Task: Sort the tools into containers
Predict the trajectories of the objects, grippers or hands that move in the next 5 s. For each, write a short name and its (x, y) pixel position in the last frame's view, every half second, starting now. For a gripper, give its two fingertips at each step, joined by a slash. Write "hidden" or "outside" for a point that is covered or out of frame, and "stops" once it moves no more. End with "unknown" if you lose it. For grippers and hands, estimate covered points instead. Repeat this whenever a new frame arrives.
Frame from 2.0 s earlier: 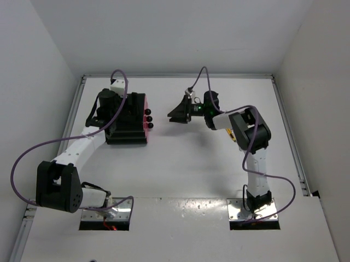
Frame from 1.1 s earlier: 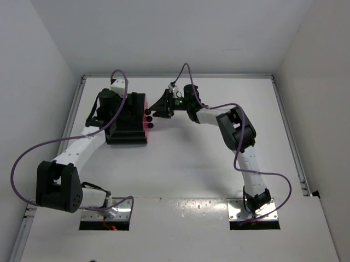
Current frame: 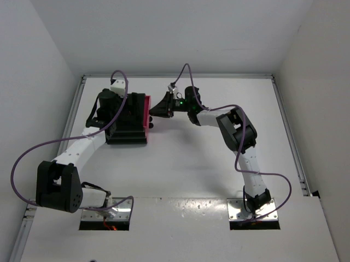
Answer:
pink drawer with black knob: (136, 111) (144, 112) (150, 112) (159, 114) stops
yellow utility knife: hidden hidden (230, 133) (230, 133) (230, 133) (230, 133) (230, 133) (230, 133) (227, 129) (213, 113) (196, 100)
robot's right gripper: (151, 112)/(152, 114) (160, 112)/(161, 114) (166, 113)/(169, 119) (199, 107)/(202, 111) (225, 125)/(230, 123) (228, 133)/(234, 130) (225, 128)/(230, 125) (222, 126)/(225, 124) (224, 128)/(225, 127) (217, 128)/(218, 128) (190, 85)/(191, 85)

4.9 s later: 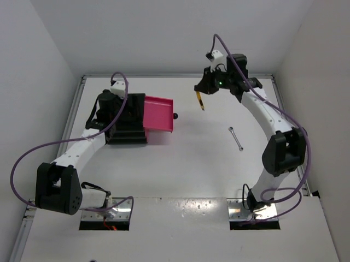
pink drawer with black knob: (159, 114) (159, 114) (159, 114) (159, 114) (159, 114) (159, 114) (158, 114) (157, 113) (149, 112) (140, 111) (134, 111)
yellow utility knife: (200, 99) (168, 109) (157, 111) (163, 110) (163, 110) (163, 110) (163, 110) (162, 109) (154, 108) (145, 108) hidden
robot's right gripper: (196, 88)/(196, 88) (162, 96)/(162, 96) (151, 101)/(155, 99) (174, 85)/(177, 85) (190, 101)/(191, 105) (182, 112)/(182, 117) (176, 116)/(176, 120) (174, 120)/(174, 120) (165, 118)/(165, 119) (154, 118)/(154, 119) (146, 127)/(147, 128)

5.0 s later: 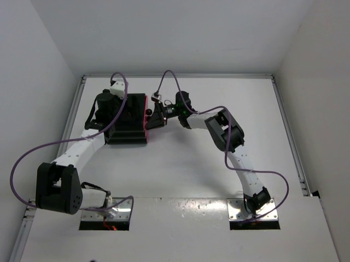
black drawer cabinet: (124, 118) (124, 118) (124, 118) (124, 118) (124, 118) (129, 118) (145, 118) (164, 118) (174, 118) stops
pink drawer with black knob: (134, 111) (133, 111) (133, 111) (133, 111) (133, 111) (138, 111) (154, 111) (172, 111) (182, 111) stops
robot's left gripper: (119, 102)/(137, 105) (119, 102)/(137, 106) (100, 104)/(119, 106) (68, 113)/(88, 115) (86, 129)/(101, 132) (93, 131)/(108, 133) (109, 128)/(124, 133) (126, 128)/(140, 134) (136, 123)/(150, 130) (115, 109)/(132, 113) (106, 103)/(125, 107)
robot's right gripper: (146, 127)/(147, 128) (145, 127)/(146, 129) (162, 110)/(163, 111) (194, 108)/(198, 108) (198, 110)/(202, 110) (198, 110)/(203, 111) (202, 110)/(207, 111) (210, 108)/(215, 109) (216, 107)/(221, 109) (228, 119)/(236, 119) (238, 135)/(246, 132)

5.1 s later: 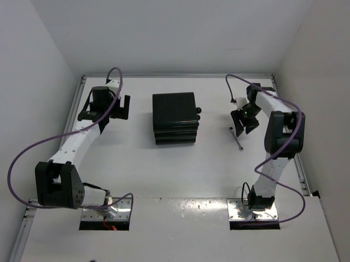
silver wrench: (236, 139) (236, 139) (236, 139) (236, 139) (235, 137) (231, 125) (213, 102) (186, 99) (179, 107) (176, 109) (176, 109)
robot's left gripper: (106, 107)/(125, 110) (107, 111)/(125, 114) (105, 112)/(124, 115) (103, 111)/(122, 114) (103, 110)/(122, 113) (104, 110)/(123, 113) (105, 110)/(123, 113) (102, 111)/(121, 114) (103, 114)/(121, 117) (102, 114)/(121, 117) (106, 115)/(124, 118)
robot's right gripper: (238, 136)/(246, 134) (234, 139)/(241, 138) (234, 140)/(240, 138) (236, 140)/(237, 140) (236, 140)/(236, 140) (236, 122)/(236, 122) (213, 97)/(213, 97) (183, 103)/(183, 102) (179, 108)/(180, 108) (174, 110)/(179, 105) (195, 90)/(204, 83)

